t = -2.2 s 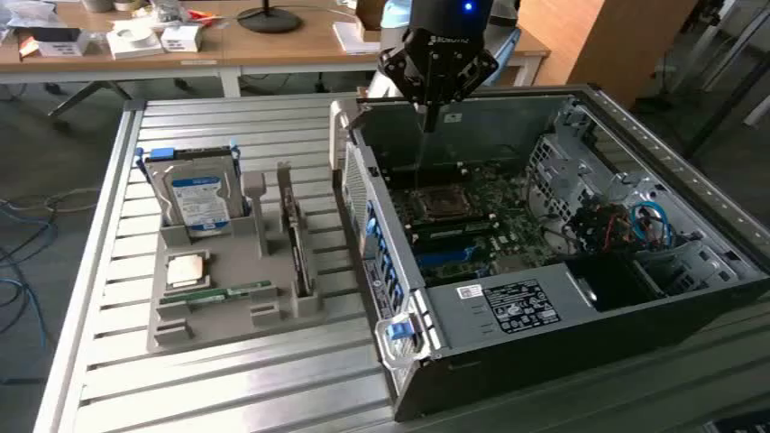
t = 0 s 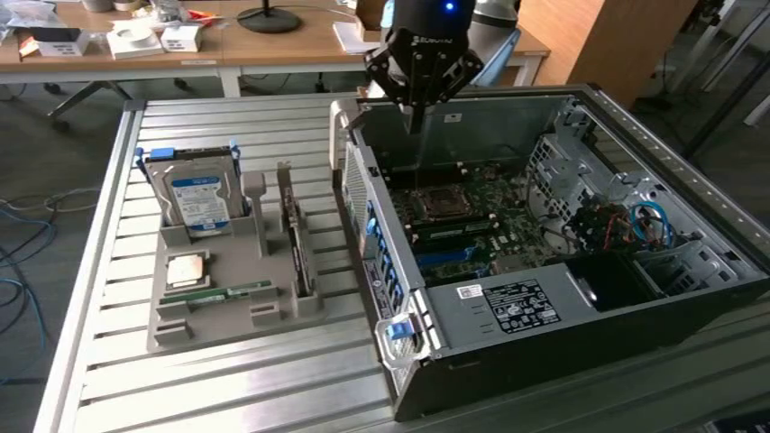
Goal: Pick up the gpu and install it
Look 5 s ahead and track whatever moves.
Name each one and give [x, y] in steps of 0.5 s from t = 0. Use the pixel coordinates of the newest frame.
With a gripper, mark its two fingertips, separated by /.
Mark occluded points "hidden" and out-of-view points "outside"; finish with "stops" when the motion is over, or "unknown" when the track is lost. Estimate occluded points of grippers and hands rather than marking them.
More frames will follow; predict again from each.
gripper: [414, 128]/[413, 128] [400, 130]/[400, 130] [388, 131]/[387, 131] [375, 133]/[374, 133] [363, 134]/[363, 134] [350, 134]/[350, 134] [336, 135]/[335, 135] [320, 136]/[320, 137] [308, 138]/[308, 138] [296, 139]/[296, 140] [290, 140]/[290, 140]

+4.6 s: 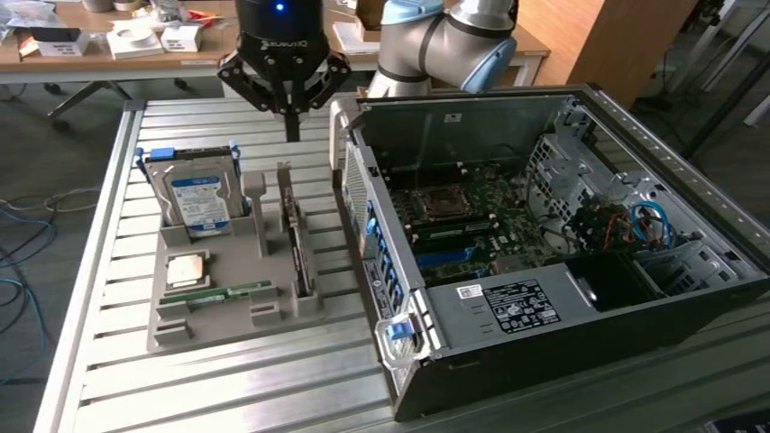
gripper: [294, 140]/[294, 140] [290, 140]/[290, 140] [289, 144]/[288, 144] [287, 150]/[287, 150] [288, 156]/[288, 156] [288, 160]/[288, 160] [288, 160]/[288, 160] [288, 160]/[288, 160] [291, 160]/[284, 160] [300, 159]/[276, 161] [308, 157]/[267, 160]

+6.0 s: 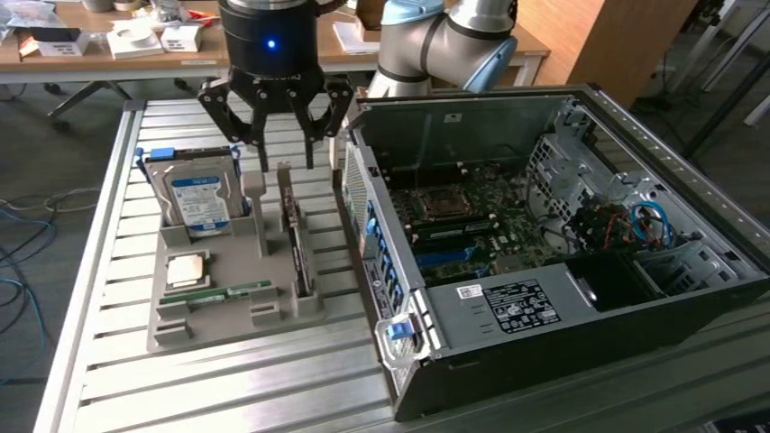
gripper: [309, 167]/[269, 170] [309, 173]/[270, 176] [309, 179]/[271, 182] [310, 184]/[271, 188] [310, 189]/[272, 193] [310, 194]/[273, 197] [311, 198]/[274, 202] [311, 204]/[275, 207] [311, 209]/[275, 212] [312, 214]/[276, 217] [312, 218]/[277, 222]

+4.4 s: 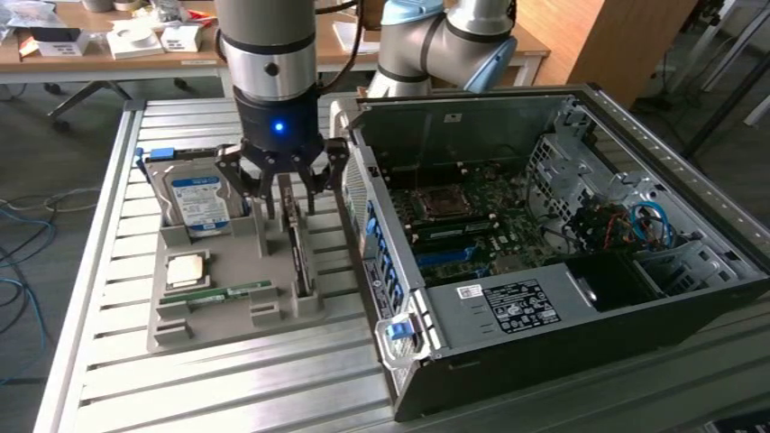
gripper: [312, 213]/[276, 216] [312, 217]/[277, 221] [312, 221]/[277, 225] [312, 225]/[278, 229] [313, 229]/[279, 233] [313, 232]/[279, 236] [313, 235]/[280, 239] [313, 238]/[280, 242] [313, 238]/[280, 242] stops

